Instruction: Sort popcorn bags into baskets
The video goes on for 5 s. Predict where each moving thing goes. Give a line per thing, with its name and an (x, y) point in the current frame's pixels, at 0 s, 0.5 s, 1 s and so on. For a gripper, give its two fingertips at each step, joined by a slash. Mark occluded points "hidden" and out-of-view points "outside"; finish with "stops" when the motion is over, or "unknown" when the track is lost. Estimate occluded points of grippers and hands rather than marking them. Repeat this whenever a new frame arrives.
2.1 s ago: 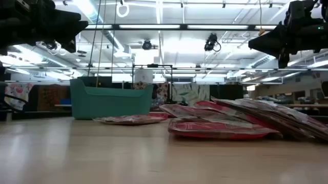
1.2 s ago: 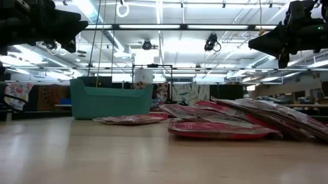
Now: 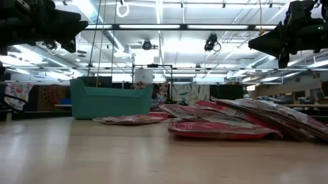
robot's left gripper: (87, 24)/(82, 17) (87, 24)/(82, 17) (87, 24)/(82, 18) (87, 24)/(82, 17) (85, 10)/(79, 4) (83, 4)/outside (83, 4)/outside (83, 4)/outside (86, 7)/outside (88, 15)/(84, 7) (88, 14)/(84, 6)
robot's right gripper: (247, 43)/(248, 46) (247, 43)/(248, 46) (247, 43)/(248, 46) (247, 43)/(248, 46) (247, 43)/(248, 46) (247, 43)/(248, 46) (247, 43)/(248, 46) (247, 36)/(247, 39) (228, 14)/(228, 17) (203, 35)/(203, 37) (197, 50)/(198, 52)

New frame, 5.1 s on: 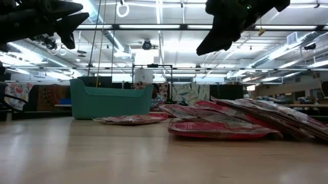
red popcorn bag: (205, 116) (205, 116) (205, 116) (205, 116) (205, 116) (202, 115) (197, 114) (190, 111) (164, 93) (121, 67) (119, 61)
red popcorn bag: (223, 129) (223, 129) (223, 129) (223, 129) (223, 129) (220, 129) (213, 128) (204, 128) stops
red popcorn bag: (237, 117) (237, 117) (237, 117) (237, 117) (238, 117) (239, 116) (236, 118) (232, 121) stops
red popcorn bag: (263, 118) (263, 118) (263, 118) (263, 118) (264, 118) (266, 117) (262, 118) (256, 120) stops
robot's left gripper: (88, 14)/(84, 6) (88, 14)/(84, 6) (88, 14)/(84, 6) (88, 14)/(84, 6) (89, 16)/(84, 8) (89, 16)/(84, 8) (89, 16)/(84, 8) (89, 16)/(84, 8) (89, 16)/(84, 9) (90, 24)/(86, 16) (90, 32)/(86, 24)
robot's right gripper: (196, 53)/(196, 55) (199, 76)/(193, 78) (190, 84)/(178, 88) (179, 97)/(165, 102) (185, 102)/(171, 107) (192, 116)/(182, 118) (183, 119)/(183, 119) (177, 104)/(177, 104) (149, 79)/(149, 79) (119, 55)/(119, 55) (120, 48)/(120, 48)

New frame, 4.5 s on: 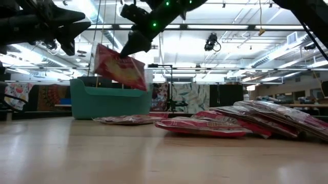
red popcorn bag: (121, 67) (119, 61) (116, 54) (112, 76) (114, 86) hidden hidden hidden hidden hidden hidden
robot's left gripper: (90, 24)/(86, 16) (90, 32)/(86, 24) (91, 30)/(87, 24) (91, 29)/(88, 23) (91, 28)/(88, 22) (91, 28)/(88, 22) (91, 28)/(88, 22) (91, 22)/(87, 16) (100, 38)/(98, 32) (109, 55)/(107, 50) (110, 63)/(107, 57)
robot's right gripper: (119, 55)/(119, 55) (120, 48)/(120, 48) (121, 41)/(121, 41) (113, 69)/(113, 69) (114, 77)/(114, 77) (115, 74)/(117, 73) (131, 61)/(132, 62) (146, 72)/(146, 72) (151, 80)/(151, 79) (177, 108)/(173, 104) (222, 106)/(209, 104)

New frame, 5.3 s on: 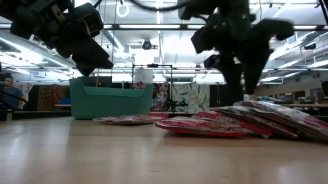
red popcorn bag: (288, 120) (288, 120) (290, 121) (292, 121) (298, 122) (288, 118) (260, 104) (238, 87) (219, 75) (191, 58) (151, 42)
red popcorn bag: (232, 123) (232, 123) (232, 123) (232, 123) (233, 123) (227, 122) (221, 122) stops
red popcorn bag: (256, 121) (256, 121) (256, 122) (260, 122) (271, 124) (262, 123) (255, 120) (259, 120) (263, 120) stops
robot's left gripper: (112, 67)/(109, 60) (115, 61)/(112, 55) (115, 62)/(111, 56) (115, 63)/(111, 56) (112, 61)/(107, 54) (112, 60)/(107, 53) (113, 57)/(109, 49) (111, 24)/(105, 14) (105, 11)/(99, 1) (100, 18)/(94, 10) (92, 26)/(85, 19)
robot's right gripper: (253, 94)/(238, 97) (281, 79)/(260, 93) (281, 100)/(256, 110) (286, 99)/(262, 109) (294, 116)/(278, 120) (270, 110)/(269, 110) (249, 91)/(248, 91) (229, 72)/(229, 72) (214, 62)/(213, 62) (192, 44)/(192, 44) (155, 33)/(155, 33)

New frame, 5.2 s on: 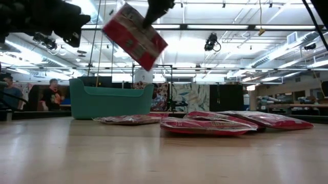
red popcorn bag: (134, 36) (119, 39) (112, 51) (114, 68) hidden hidden hidden hidden hidden hidden hidden
robot's left gripper: (89, 17)/(82, 9) (84, 39)/(77, 32) (85, 35)/(78, 27) (85, 29)/(79, 19) (81, 42)/(76, 31) (79, 44)/(73, 33) (76, 53)/(71, 43) (78, 67)/(72, 61) (93, 68)/(90, 61) (101, 72)/(100, 67) (110, 98)/(111, 95)
robot's right gripper: (143, 27)/(143, 27) (128, 32)/(128, 32) (126, 36)/(126, 36) (116, 62)/(116, 62) (128, 77)/(129, 76) (123, 80)/(123, 76) (136, 71)/(136, 69) (150, 83)/(147, 81) (165, 94)/(160, 92) (174, 98)/(170, 94) (161, 120)/(155, 111)

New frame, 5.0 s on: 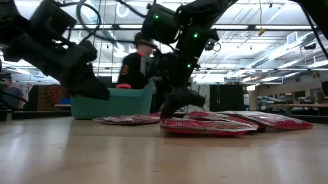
red popcorn bag: (131, 119) (132, 119) (133, 116) (131, 102) (130, 81) (128, 59) (109, 76) (116, 94) hidden hidden hidden
robot's left gripper: (110, 98)/(111, 95) (110, 118)/(112, 118) (109, 120)/(110, 119) (111, 86)/(110, 83) (98, 67)/(96, 63) (90, 34)/(86, 29) (78, 32)/(70, 24) (78, 33)/(70, 26) (77, 35)/(70, 27) (81, 57)/(78, 54) (82, 58)/(80, 55)
robot's right gripper: (161, 120)/(155, 111) (159, 123)/(151, 115) (143, 119)/(139, 113) (149, 108)/(148, 106) (155, 69)/(155, 67) (133, 61)/(133, 60) (114, 76)/(114, 75) (117, 92)/(117, 86) (122, 67)/(122, 62) (149, 69)/(146, 70) (181, 104)/(172, 105)

